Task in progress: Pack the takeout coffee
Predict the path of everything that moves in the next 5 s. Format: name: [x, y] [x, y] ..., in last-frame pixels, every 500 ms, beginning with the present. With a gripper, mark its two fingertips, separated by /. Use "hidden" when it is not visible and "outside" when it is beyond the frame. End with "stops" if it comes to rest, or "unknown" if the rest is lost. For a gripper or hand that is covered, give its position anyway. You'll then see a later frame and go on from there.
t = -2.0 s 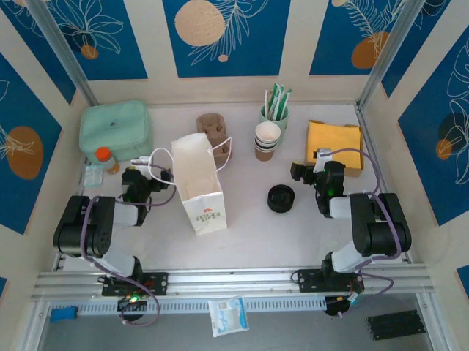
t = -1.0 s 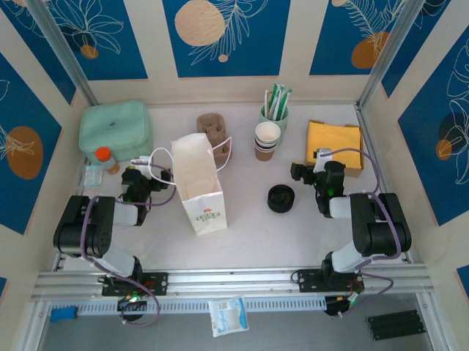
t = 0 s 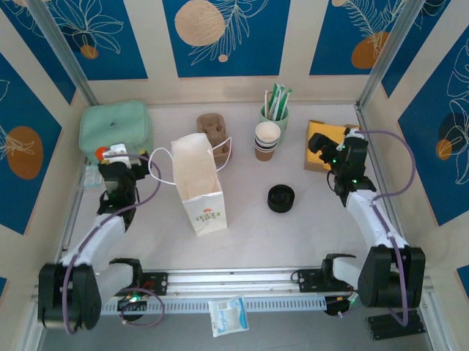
white paper bag: [199, 183] [199, 183] [199, 183] [199, 183] [193, 177] [180, 164] [171, 156] stops
robot's left gripper: [111, 159]/[139, 152] [82, 163]/[111, 147] [124, 155]/[150, 147] [143, 158]/[159, 154] [141, 158]/[150, 156] [135, 153]/[145, 151] [124, 142]/[145, 138] [114, 134]/[145, 128] [112, 124]/[144, 118] [162, 132]/[190, 135] [219, 151]/[247, 162]
robot's right gripper: [317, 138]/[338, 150] [268, 174]/[289, 176] [246, 235]/[268, 228] [232, 233]/[254, 225] [220, 217]/[242, 212] [201, 197]/[222, 194] [188, 188]/[209, 185] [187, 188]/[208, 185] [197, 189]/[219, 185] [247, 152]/[270, 155] [277, 132]/[293, 140]

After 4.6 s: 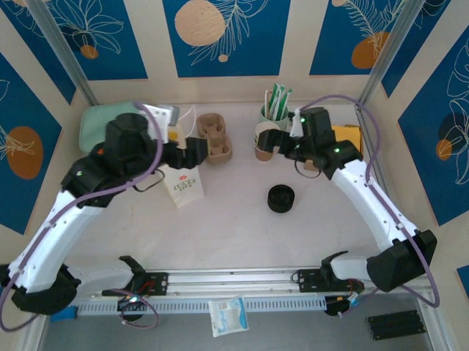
black paper cup: [267, 136] [267, 136] [267, 136] [267, 133] [267, 129] [267, 125] [264, 139] [257, 165] [250, 192] [251, 200] [251, 201]
robot's left gripper: [178, 135]/[206, 141] [221, 155]/[249, 165] [218, 161]/[246, 170] [218, 160]/[246, 169] [218, 159]/[246, 169] [218, 160]/[245, 169] [215, 161]/[242, 170] [204, 170]/[232, 177] [200, 180]/[227, 186] [204, 181]/[231, 187] [205, 182]/[232, 187]
robot's right gripper: [260, 142]/[283, 147] [277, 132]/[291, 139] [277, 126]/[286, 130] [277, 130]/[283, 132] [280, 131]/[280, 131] [280, 126]/[281, 126] [285, 111]/[285, 111] [279, 132]/[279, 132] [264, 187]/[264, 187] [266, 194]/[266, 194] [263, 194]/[268, 194]

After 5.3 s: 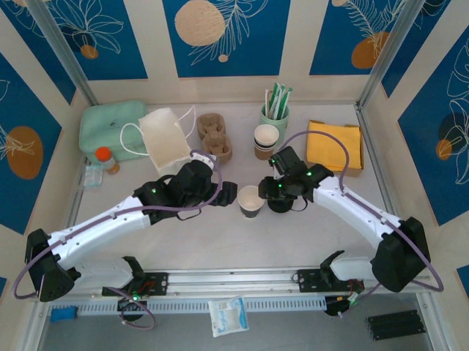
black plastic lid: [281, 197] [282, 196] [283, 196] [286, 193] [290, 187] [288, 184] [287, 182] [289, 184] [291, 185] [285, 175] [277, 163]
stack of black lids: [281, 200] [281, 199] [282, 199] [284, 196] [288, 192] stops
robot's left gripper: [206, 182]/[233, 188] [207, 182]/[234, 188] [210, 183]/[236, 189] [211, 183]/[237, 189] [211, 183]/[238, 189] [213, 184]/[239, 190] [213, 184]/[239, 190] [213, 184]/[239, 190] [213, 184]/[239, 190] [213, 184]/[239, 190] [218, 182]/[244, 187]
robot's right gripper: [264, 192]/[274, 192] [289, 184]/[303, 188] [289, 189]/[301, 193] [298, 189]/[303, 190] [301, 182]/[308, 185] [287, 183]/[299, 186] [279, 187]/[292, 188] [281, 188]/[289, 188] [284, 188]/[286, 188] [286, 182]/[286, 182] [282, 167]/[282, 167]

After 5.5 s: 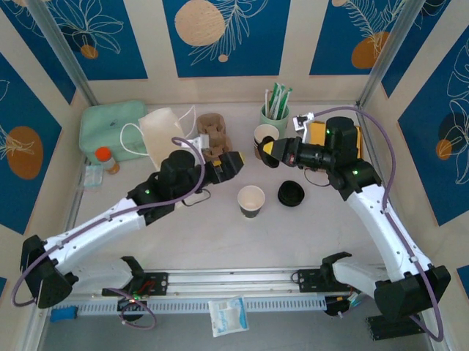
black plastic lid: [269, 151] [258, 144] [246, 136] [244, 134] [243, 134] [244, 134] [244, 135] [241, 140] [240, 154] [248, 179] [252, 193]
robot's left gripper: [222, 163]/[241, 156] [228, 141]/[234, 130] [236, 137]/[236, 123] [240, 138]/[237, 124] [241, 136]/[237, 123] [241, 135]/[238, 124] [241, 135]/[238, 126] [232, 140]/[235, 133] [235, 149]/[248, 149] [243, 174]/[261, 182] [243, 186]/[260, 197]
robot's right gripper: [266, 148]/[266, 148] [258, 131]/[258, 131] [246, 130]/[246, 130] [245, 128]/[245, 128] [245, 129]/[245, 129] [245, 129]/[245, 129] [245, 129]/[244, 131] [267, 134]/[268, 138] [269, 168]/[277, 174] [276, 192]/[288, 198] [277, 197]/[290, 203]

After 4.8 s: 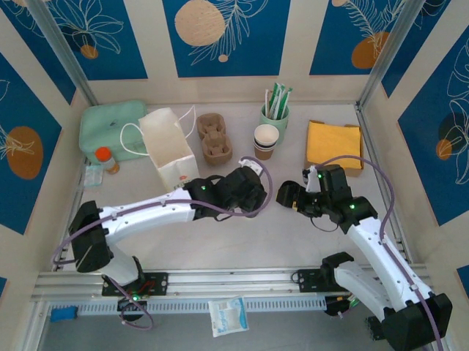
robot's left gripper: [243, 184]/[260, 193] [244, 187]/[260, 198] [245, 188]/[261, 199] [245, 188]/[262, 200] [243, 188]/[263, 201] [240, 185]/[263, 199] [233, 174]/[259, 185] [210, 186]/[236, 190] [212, 189]/[238, 192] stops
robot's right gripper: [277, 197]/[290, 203] [277, 198]/[290, 204] [276, 198]/[289, 203] [276, 197]/[289, 203] [276, 197]/[289, 203] [276, 197]/[289, 202] [275, 194]/[288, 199] [264, 195]/[277, 199] [260, 194]/[274, 197] stops

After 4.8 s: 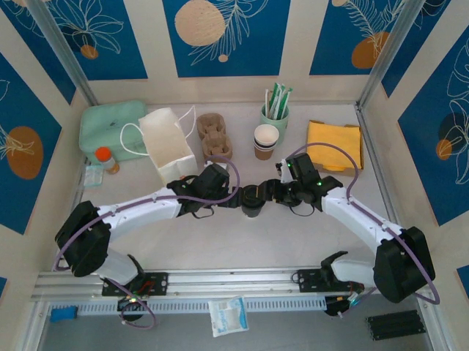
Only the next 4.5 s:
robot's left gripper: [213, 192]/[238, 195] [213, 192]/[238, 195] [213, 192]/[238, 195] [213, 192]/[238, 195] [213, 193]/[238, 196] [214, 194]/[238, 196] [214, 193]/[239, 195] [212, 195]/[238, 197] [215, 186]/[241, 189] [226, 180]/[251, 186]
robot's right gripper: [260, 194]/[272, 197] [260, 191]/[274, 195] [269, 188]/[280, 191] [268, 193]/[277, 196] [266, 195]/[275, 198] [265, 196]/[273, 199] [266, 196]/[276, 199] [267, 191]/[279, 195] [263, 194]/[278, 199] [262, 202]/[278, 206]

